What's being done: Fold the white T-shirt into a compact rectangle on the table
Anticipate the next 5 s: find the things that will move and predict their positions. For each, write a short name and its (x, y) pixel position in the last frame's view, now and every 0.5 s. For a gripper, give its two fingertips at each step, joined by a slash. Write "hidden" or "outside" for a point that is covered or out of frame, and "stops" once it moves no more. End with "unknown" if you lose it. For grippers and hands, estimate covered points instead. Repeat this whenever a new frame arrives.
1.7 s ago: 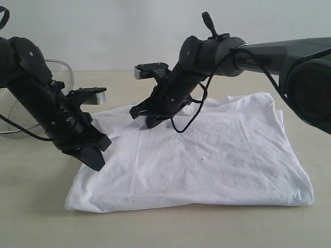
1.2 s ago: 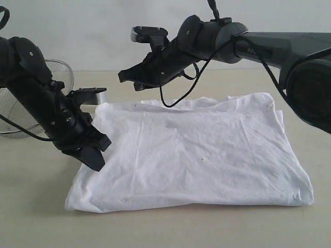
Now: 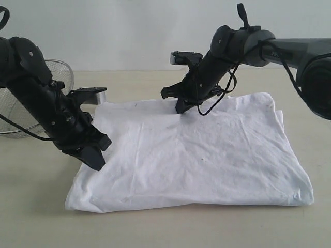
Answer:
robot's left gripper: (100, 168)/(102, 168) (100, 168)/(102, 168) (100, 169)/(102, 169) (99, 171)/(101, 172) (99, 172)/(101, 173) (99, 173)/(100, 174) (98, 161)/(99, 161) stops
robot's right gripper: (177, 110)/(177, 110) (202, 82)/(202, 82) (220, 110)/(220, 110) (239, 102)/(239, 102) (256, 91)/(256, 91) (272, 104)/(272, 104) (276, 73)/(276, 73) (287, 149)/(287, 149) (295, 135)/(295, 135) (296, 142)/(314, 157) (283, 154)/(301, 170)

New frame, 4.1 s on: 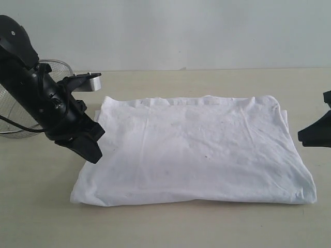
white T-shirt with red lettering: (192, 151) (192, 151) (192, 151) (193, 151) (193, 152) (191, 152) (185, 152) (179, 152) (170, 152) (160, 153) (151, 154)
robot's left gripper: (97, 160)/(99, 161) (97, 160)/(99, 161) (97, 160)/(99, 161) (97, 160)/(99, 161) (97, 160)/(99, 161) (97, 160)/(98, 161) (96, 162)/(97, 163) (96, 162)/(97, 162) (96, 162)/(97, 162) (90, 164)/(91, 164) (84, 165)/(86, 165)
robot's right gripper: (297, 137)/(300, 140) (294, 147)/(313, 163) (280, 155)/(298, 171) (277, 161)/(289, 174) (283, 169)/(283, 170) (286, 162)/(286, 162) (287, 144)/(287, 144) (243, 144)/(244, 144) (223, 139)/(224, 139) (194, 134)/(195, 135) (172, 139)/(173, 139)

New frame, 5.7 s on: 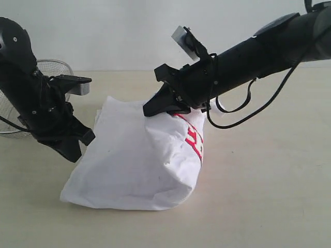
white T-shirt with red lettering: (140, 156) (137, 158) (132, 158) (129, 159) stops
robot's left gripper: (76, 159)/(77, 159) (63, 150)/(65, 151) (61, 149)/(63, 149) (60, 150)/(62, 151) (51, 138)/(53, 139) (54, 139)/(56, 140) (93, 134)/(94, 134) (128, 156)/(129, 157) (121, 163)/(122, 164) (88, 179)/(90, 180) (83, 161)/(84, 162)
robot's right gripper: (143, 112)/(143, 113) (125, 130)/(125, 130) (102, 121)/(103, 121) (81, 143)/(81, 143) (66, 153)/(94, 160) (89, 142)/(91, 142) (159, 112)/(159, 112) (207, 144)/(208, 144) stops

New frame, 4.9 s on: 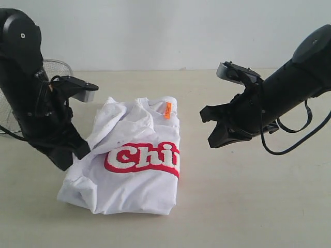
white T-shirt with red lettering: (127, 160) (127, 160) (125, 160) (124, 160) (124, 160) (124, 160) (124, 160) (120, 159) (117, 158) stops
robot's left gripper: (67, 167)/(68, 168) (108, 174)/(110, 175) (64, 194)/(66, 195) (67, 167)/(69, 168) (107, 112)/(118, 118) (130, 108)/(134, 110) (126, 122)/(130, 124) (95, 120)/(99, 123) (97, 109)/(102, 110) (102, 122)/(123, 126) (129, 112)/(145, 129)
robot's right gripper: (209, 144)/(209, 144) (208, 145)/(208, 145) (208, 146)/(208, 146) (207, 147)/(207, 147) (205, 147)/(205, 147) (202, 152)/(202, 152) (203, 149)/(203, 149) (203, 148)/(203, 148) (203, 147)/(203, 147) stops

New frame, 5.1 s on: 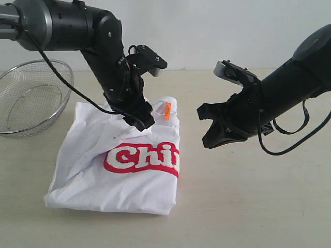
robot's left gripper: (130, 113)/(145, 131) (134, 123)/(148, 140) (136, 126)/(141, 133) (113, 109)/(114, 111) (89, 107)/(90, 109) (69, 98)/(86, 112) (90, 109)/(103, 117) (93, 112)/(105, 120) (118, 116)/(129, 122) (117, 120)/(123, 125) (97, 117)/(104, 121)

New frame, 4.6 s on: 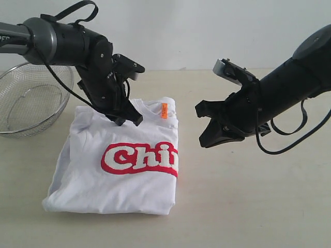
white T-shirt with red lettering: (116, 158) (116, 158) (116, 158) (116, 158) (116, 158) (116, 158) (116, 158) (111, 158) (120, 158) (155, 148) (201, 129)
robot's left gripper: (115, 120)/(121, 124) (93, 116)/(100, 120) (84, 112)/(91, 115) (79, 86)/(88, 90) (78, 117)/(86, 120) (79, 126)/(87, 130) (82, 144)/(90, 147) (82, 144)/(90, 147) (84, 144)/(91, 147) (85, 101)/(94, 103) (74, 68)/(84, 70)
robot's right gripper: (200, 144)/(200, 144) (200, 142)/(200, 142) (201, 140)/(201, 140) (203, 138)/(203, 138) (173, 139)/(192, 148) (166, 143)/(183, 156) (159, 141)/(175, 154) (139, 145)/(156, 156) (152, 154)/(152, 154) (192, 135)/(192, 135) (241, 110)/(241, 110)

